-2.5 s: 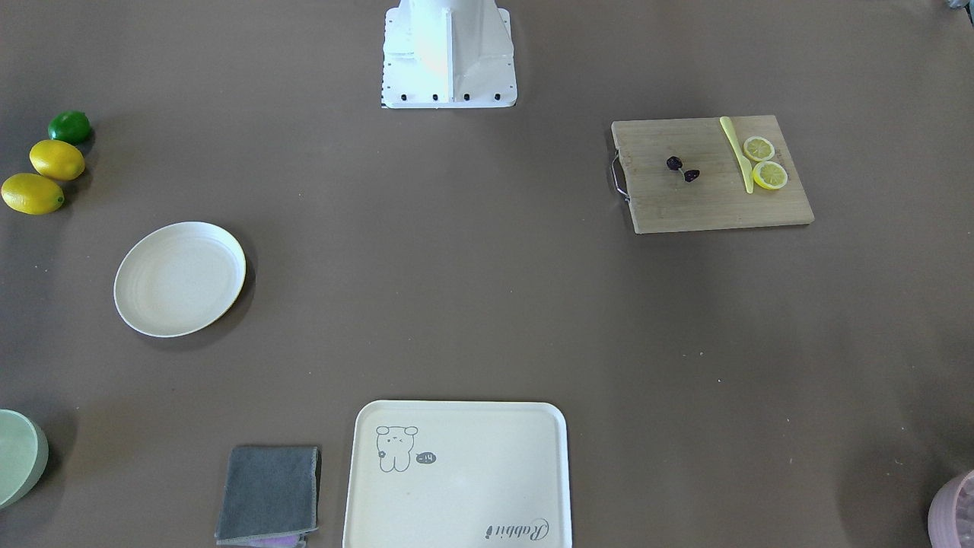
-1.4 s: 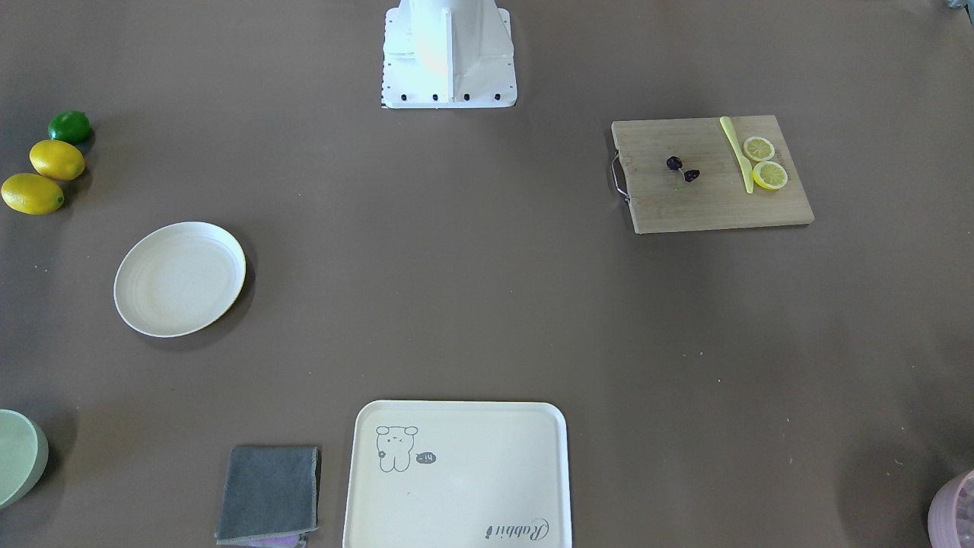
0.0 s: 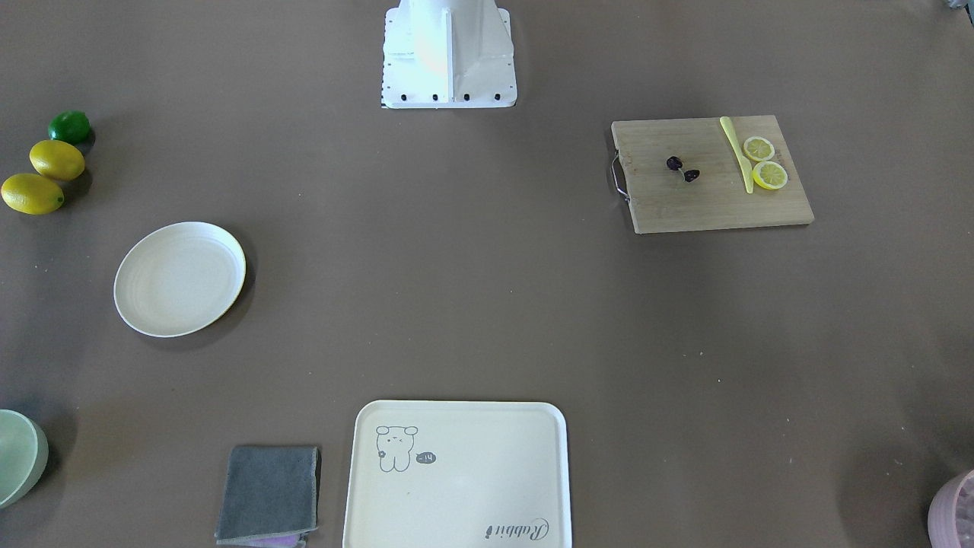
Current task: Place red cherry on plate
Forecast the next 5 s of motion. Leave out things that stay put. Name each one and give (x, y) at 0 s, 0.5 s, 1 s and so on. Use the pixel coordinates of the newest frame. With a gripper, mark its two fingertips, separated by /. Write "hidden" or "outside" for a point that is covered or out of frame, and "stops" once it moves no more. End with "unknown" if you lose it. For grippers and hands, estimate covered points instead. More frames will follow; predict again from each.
white round plate: (180, 279) (180, 279) (180, 279) (183, 277) (190, 274) (196, 270) (274, 250) (374, 224) (446, 206) (451, 207) (456, 208)
robot's left gripper: outside outside outside outside outside outside (957, 205)/(901, 203) (828, 198)/(780, 203) (734, 180)/(693, 188) (704, 175)/(667, 183) (699, 177)/(675, 183)
robot's right gripper: outside (65, 259)/(17, 276) (110, 279)/(82, 288) (123, 279)/(96, 288) (134, 278)/(114, 285) (133, 280)/(131, 281) (222, 260)/(220, 261) (353, 220)/(351, 220) (398, 209)/(396, 209) (415, 213)/(397, 217) (426, 210)/(382, 219)

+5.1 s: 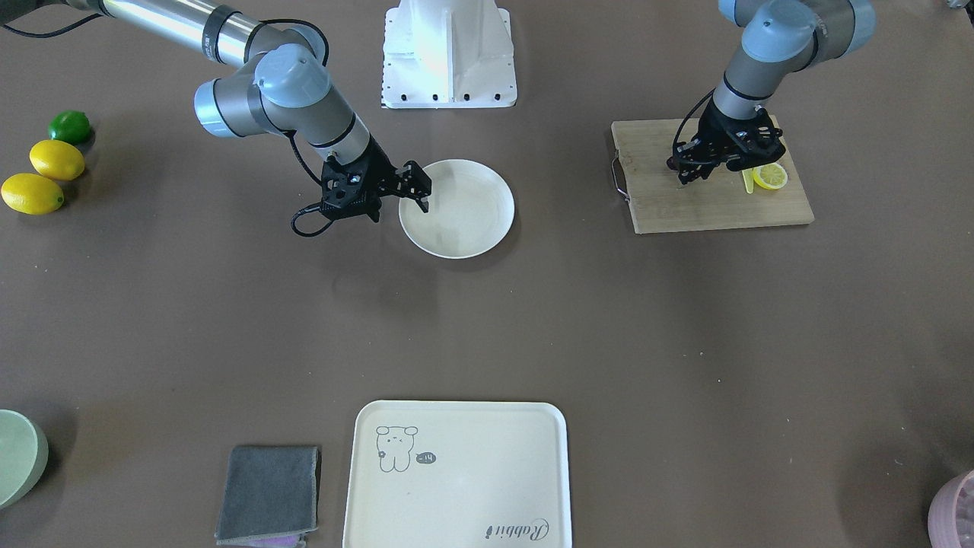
pair of dark red cherries: (682, 169) (652, 168) (611, 171) (547, 182) (484, 192) (463, 200) (472, 205) (479, 210) stops
robot's left gripper: (702, 177)/(678, 182) (687, 173)/(678, 175) (622, 177)/(613, 178) (527, 197)/(520, 198) (486, 200)/(478, 201) (481, 195)/(458, 198) (557, 205)/(508, 211) (731, 198)/(671, 196) (969, 197)/(901, 180) outside/(966, 163) outside/(965, 160)
robot's right gripper: (426, 210)/(381, 219) (425, 211)/(380, 220) (348, 224)/(301, 231) (199, 225)/(152, 236) (93, 215)/(43, 229) (65, 212)/(13, 226) (56, 212)/(3, 225) (3, 210)/outside outside outside outside

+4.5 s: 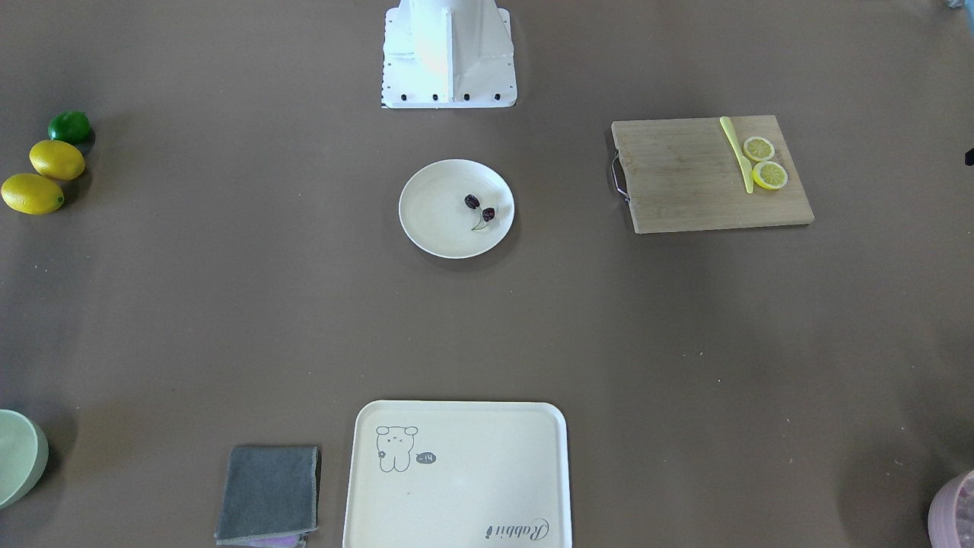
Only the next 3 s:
robot's left gripper: outside/(967, 162) outside/(965, 160) outside/(962, 173) outside/(964, 178) outside/(971, 181) outside outside

